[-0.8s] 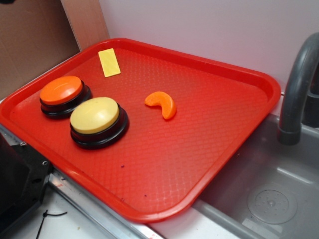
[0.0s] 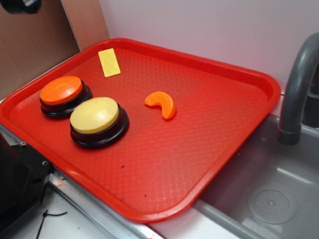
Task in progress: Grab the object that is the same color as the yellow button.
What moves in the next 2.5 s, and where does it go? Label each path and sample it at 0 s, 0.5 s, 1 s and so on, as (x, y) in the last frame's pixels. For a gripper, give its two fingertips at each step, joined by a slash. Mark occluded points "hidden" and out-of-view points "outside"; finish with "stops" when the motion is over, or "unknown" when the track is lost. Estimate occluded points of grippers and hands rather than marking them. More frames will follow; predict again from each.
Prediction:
robot's right gripper: outside/(31, 10) (37, 28)/(80, 21) (77, 46)/(111, 35) (93, 58)/(122, 48) (95, 66)/(123, 56) (98, 66)/(121, 60)

